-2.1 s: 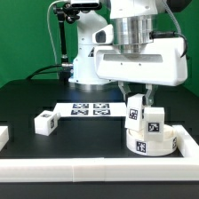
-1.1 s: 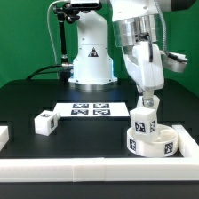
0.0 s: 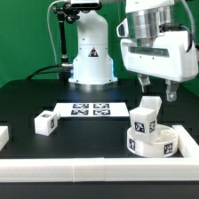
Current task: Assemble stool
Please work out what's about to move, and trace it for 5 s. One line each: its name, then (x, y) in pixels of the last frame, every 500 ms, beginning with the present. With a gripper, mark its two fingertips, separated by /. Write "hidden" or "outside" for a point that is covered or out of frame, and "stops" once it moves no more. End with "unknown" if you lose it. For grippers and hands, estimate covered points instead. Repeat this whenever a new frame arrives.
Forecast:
round white stool seat: (153, 141) (153, 141) (153, 141) (153, 141) (153, 141) (153, 141) (153, 141) (152, 141) (150, 141) (147, 141) (147, 142)
white stool leg: (148, 115) (148, 115) (148, 115) (148, 115) (148, 115) (148, 115) (148, 115) (147, 115) (144, 116) (141, 116) (140, 117)
gripper: (149, 94)/(169, 100) (144, 96)/(174, 97) (140, 98)/(173, 95) (140, 101)/(170, 95) (142, 103)/(164, 95) (143, 104)/(155, 95) (144, 107)/(145, 98) (142, 108)/(143, 101) (137, 107)/(141, 102) (132, 107)/(141, 103) (130, 106)/(144, 104)

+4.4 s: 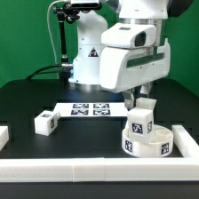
round white stool seat: (147, 141) (147, 142) (147, 142) (148, 142) (151, 142) (153, 142) stops
white stool leg: (141, 116) (140, 117) (139, 117) (139, 118) (140, 118) (143, 118) (145, 118) (147, 118) stops
white stool leg: (141, 126) (140, 126) (140, 126) (139, 126) (139, 126) (138, 125) (137, 124) stops
gripper: (132, 107)/(140, 103) (130, 107)/(143, 104) (128, 107)/(145, 106) (131, 106)/(148, 107) (136, 105)/(151, 107) (143, 104)/(153, 108) (147, 104)/(152, 108) (152, 104)/(152, 108) (153, 98)/(156, 105) (148, 94)/(161, 99) (146, 93)/(174, 95)

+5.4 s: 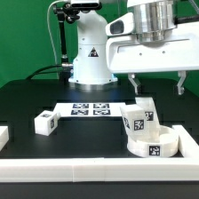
round white stool seat: (153, 142) (153, 142) (153, 142) (153, 142) (153, 142) (153, 142) (152, 142) (152, 142) (151, 143) (149, 143) (145, 142)
white stool leg: (136, 123) (136, 123) (136, 123) (136, 123) (136, 123) (135, 123) (134, 123) (133, 123) (132, 124) (130, 124) (124, 121)
gripper: (143, 94)/(175, 94) (144, 96)/(177, 93) (144, 97)/(172, 92) (147, 98)/(165, 92) (155, 102)/(155, 95) (150, 105)/(145, 98) (148, 106)/(146, 102) (147, 106)/(147, 102) (143, 105)/(153, 102) (142, 104)/(156, 103) (142, 103)/(159, 104)

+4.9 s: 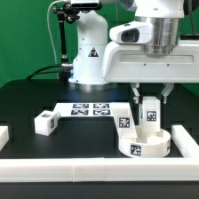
round white stool seat: (145, 142) (145, 140) (141, 141) (139, 139) (139, 138) stops
white stool leg: (150, 117) (153, 115) (153, 116) (155, 116) (157, 116) (158, 116) stops
white stool leg: (124, 122) (124, 118) (121, 118) (122, 116) (124, 114) (126, 113) stops
gripper: (142, 104)/(158, 103) (147, 101)/(163, 102) (148, 102)/(162, 105) (152, 101)/(163, 105) (157, 101)/(163, 106) (152, 89)/(169, 96) (134, 84)/(154, 88) (117, 86)/(139, 89) (82, 91)/(107, 93) (65, 98)/(93, 101) (44, 101)/(71, 105)

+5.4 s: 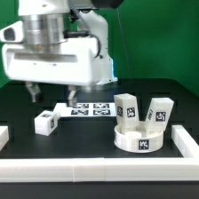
white stool leg: (47, 122) (47, 122) (47, 122) (47, 122) (47, 122) (47, 122) (47, 122) (47, 122) (46, 121) (50, 110) (64, 97)
gripper: (35, 104)/(63, 107) (24, 111)/(50, 114) (27, 110)/(52, 112) (27, 111)/(51, 113) (27, 116)/(50, 118) (27, 116)/(50, 118) (29, 121)/(52, 124) (30, 125)/(52, 128) (35, 126)/(46, 127) (38, 111)/(50, 112) (53, 99)/(66, 102)

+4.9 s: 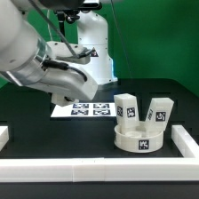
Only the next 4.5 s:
white stool leg: (64, 96) (66, 102) (83, 100) (94, 99) (104, 99) (115, 98) (126, 102) (130, 102) (135, 104) (138, 106)
gripper: (55, 97)/(68, 101) (53, 104)/(67, 107) (70, 99)/(85, 101) (80, 100)/(95, 101) (94, 88)/(110, 88) (108, 91)/(124, 91) (115, 94)/(133, 93) (122, 94)/(140, 95) (126, 95)/(144, 97) (131, 99)/(149, 100)

